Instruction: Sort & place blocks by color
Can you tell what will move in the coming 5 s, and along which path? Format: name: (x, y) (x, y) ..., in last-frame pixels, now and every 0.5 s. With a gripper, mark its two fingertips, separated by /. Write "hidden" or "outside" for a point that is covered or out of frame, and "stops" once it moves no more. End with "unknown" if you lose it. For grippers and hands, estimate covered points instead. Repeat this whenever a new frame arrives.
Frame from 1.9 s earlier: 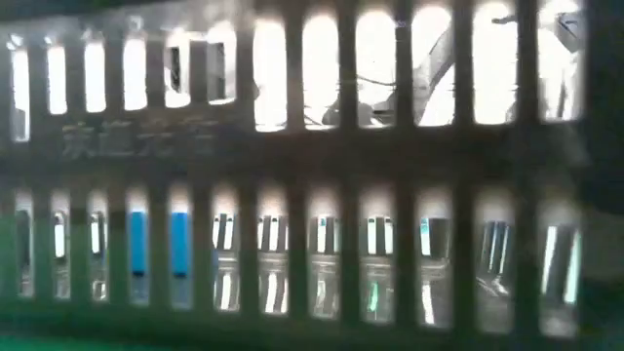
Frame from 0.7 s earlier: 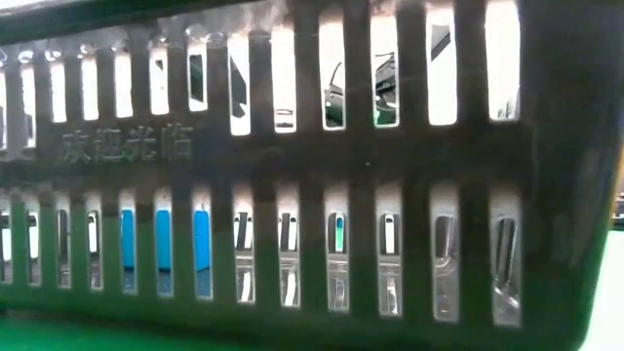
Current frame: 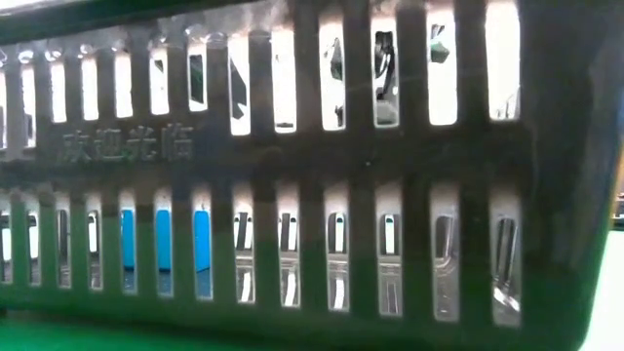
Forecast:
blue block: hidden hidden hidden hidden (220, 212) (160, 243) (148, 249) stops

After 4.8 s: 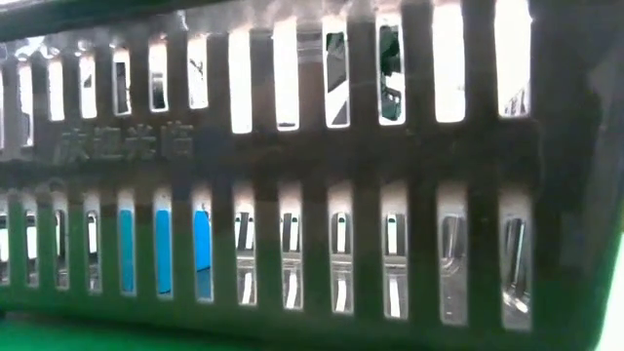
long blue block: hidden hidden hidden hidden hidden hidden hidden hidden hidden (333, 64) (317, 104)
right gripper: outside outside outside outside outside outside outside outside outside (312, 59)/(363, 47) (301, 65)/(354, 53)

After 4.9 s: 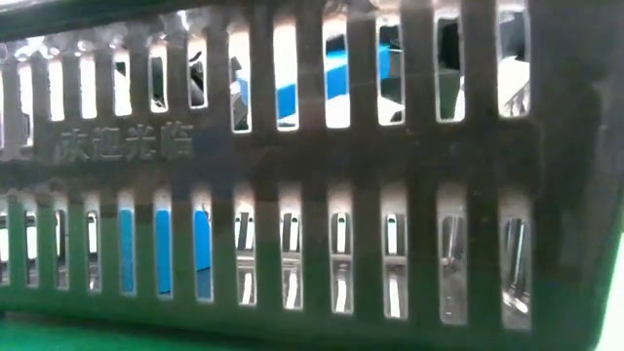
long blue block: (316, 82) (324, 194) (303, 249) (288, 256) stops
right gripper: (302, 66)/(351, 54) (297, 61)/(368, 49) (298, 83)/(370, 71) outside outside outside outside outside outside outside outside

